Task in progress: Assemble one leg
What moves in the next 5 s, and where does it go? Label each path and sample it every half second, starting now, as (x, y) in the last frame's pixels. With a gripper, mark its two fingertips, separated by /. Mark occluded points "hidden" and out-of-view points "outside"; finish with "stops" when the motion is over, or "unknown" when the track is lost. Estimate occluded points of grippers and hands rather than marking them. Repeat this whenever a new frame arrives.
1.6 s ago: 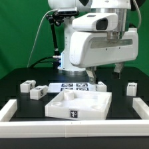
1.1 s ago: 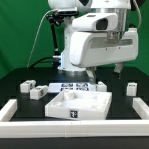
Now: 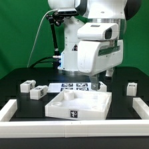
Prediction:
white square tabletop: (80, 104) (80, 104) (80, 104) (80, 104) (80, 104) (81, 105) (82, 106) (83, 106) (90, 108) (97, 109) (110, 111)
gripper: (96, 89)/(106, 84) (90, 93)/(91, 86) (89, 93)/(91, 87) (88, 92)/(90, 86) (89, 100)/(90, 92) (88, 101)/(89, 95) (89, 98)/(89, 98) (89, 98)/(89, 98) (93, 101)/(93, 100) (95, 101)/(94, 101) (106, 103)/(106, 102)

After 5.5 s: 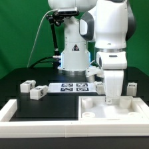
gripper: (109, 103)/(108, 102) (109, 106)/(107, 99) (109, 106)/(107, 98) (110, 86)/(112, 81) (108, 86)/(114, 82) (113, 83)/(130, 80) (118, 82)/(138, 81) (120, 82)/(140, 81) (117, 81)/(136, 81) (117, 79)/(137, 80) (119, 82)/(138, 83)

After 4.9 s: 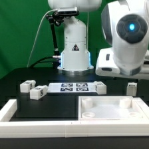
white table leg: (132, 89) (132, 89) (132, 89) (132, 84) (132, 79) (133, 74) (132, 80) (127, 75) (131, 72) (134, 74) (135, 77)
gripper: (117, 80)/(137, 81) (123, 86)/(142, 87) (124, 88)/(143, 89) (129, 88)/(137, 89) (127, 85)/(135, 85) (128, 72)/(137, 72) (127, 80)/(136, 80) (118, 73)/(128, 73) (127, 72)/(137, 70) (129, 72)/(139, 71) (129, 74)/(139, 73)

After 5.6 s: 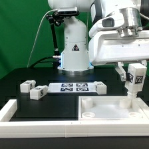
white table leg: (135, 81) (134, 83) (138, 90) (136, 97) (138, 101) (137, 102) stops
gripper: (128, 80)/(139, 79) (128, 83)/(138, 82) (131, 90)/(142, 89) (129, 96)/(139, 95) (131, 100)/(141, 99) (129, 101)/(142, 100) (124, 102)/(147, 100) (124, 100)/(148, 97) (126, 97)/outside (126, 97)/outside (129, 97)/(148, 93)

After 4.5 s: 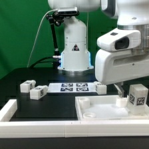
gripper: (126, 97)/outside (129, 97)/(148, 93) (132, 96)/(144, 94) (130, 95)/(143, 95) (131, 94)/(141, 97) (134, 94)/(140, 97) (128, 93)/(147, 98) (125, 95)/outside (125, 98)/outside (132, 98)/(144, 96) (131, 97)/(144, 97)

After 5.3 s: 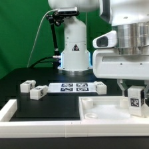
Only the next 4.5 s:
gripper: (130, 97)/(142, 98) (131, 96)/(138, 99) (133, 96)/(137, 99) (128, 94)/(145, 100) (124, 95)/outside (126, 97)/outside (131, 97)/(147, 97) (132, 97)/(145, 98) (134, 96)/(142, 99) (136, 96)/(138, 100)

